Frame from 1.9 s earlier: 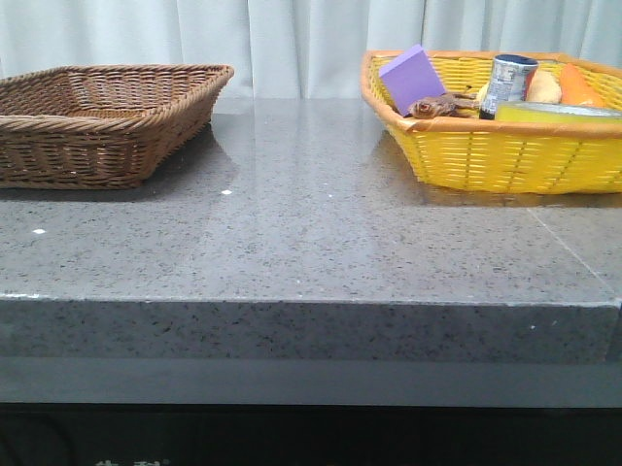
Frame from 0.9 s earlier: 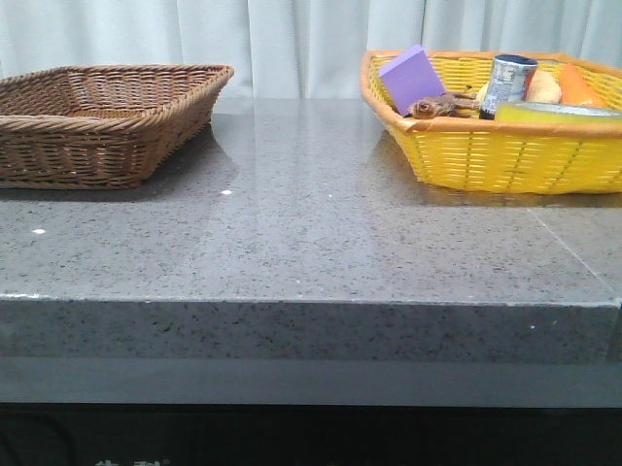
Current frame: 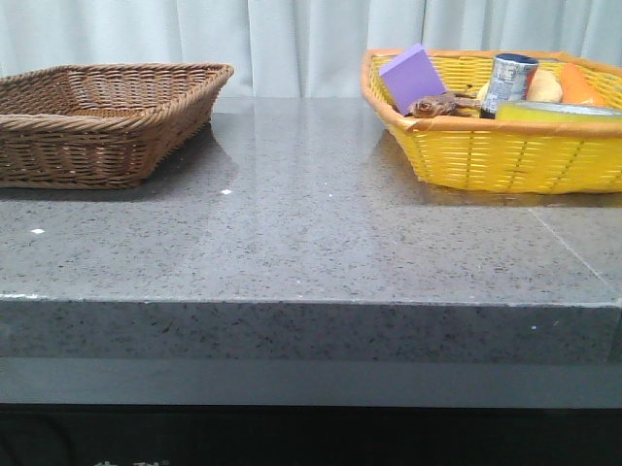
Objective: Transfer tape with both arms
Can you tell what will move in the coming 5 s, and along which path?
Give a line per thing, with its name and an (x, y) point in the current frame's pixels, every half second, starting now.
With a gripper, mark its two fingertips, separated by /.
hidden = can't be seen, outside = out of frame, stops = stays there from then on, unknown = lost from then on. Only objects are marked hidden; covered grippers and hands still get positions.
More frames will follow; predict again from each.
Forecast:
yellow tape roll: (560, 130) (560, 130) (560, 130) (560, 130) (560, 130) (560, 130) (559, 127) (518, 56) (375, 41) (276, 142) (263, 199)
robot's right gripper: outside outside outside outside (538, 25)/(601, 35) (469, 105)/(526, 115) (486, 119)/(508, 122) (487, 7)/(510, 13) outside (196, 152)/(226, 150) (178, 124)/(232, 123)

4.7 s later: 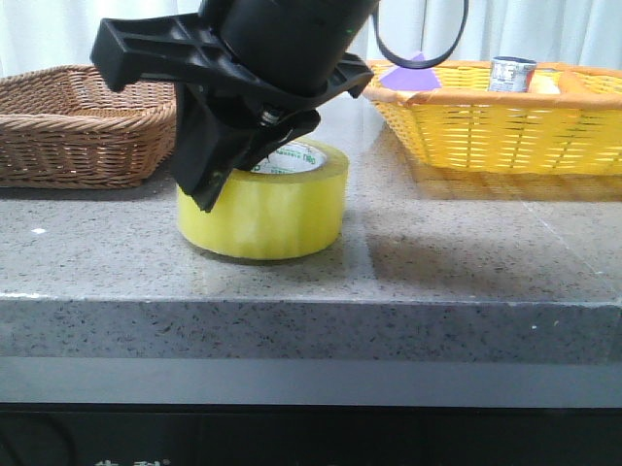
yellow tape roll: (263, 198) (263, 200) (263, 201) (263, 201) (263, 201) (264, 200) (270, 196) (275, 191) (235, 127) (129, 17) (61, 93)
robot's left gripper: outside outside outside outside outside outside/(48, 84) (175, 178)/(245, 152) (200, 199)/(240, 186) (219, 97)/(241, 87) outside (5, 97)/(26, 94)
robot's right gripper: (195, 173)/(225, 170) outside/(239, 1) outside outside stops

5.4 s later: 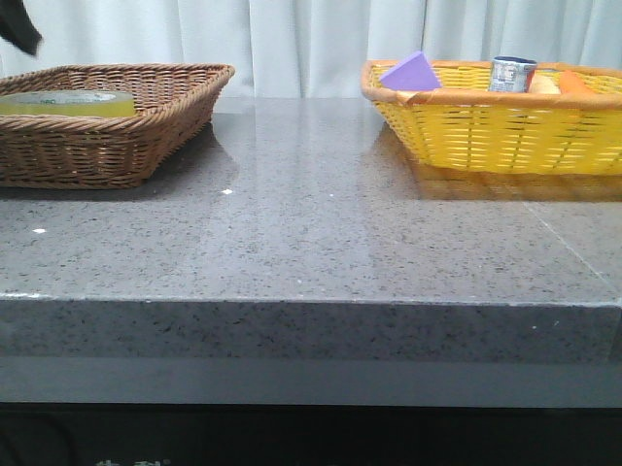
robot's left gripper: outside/(17, 40) outside stops

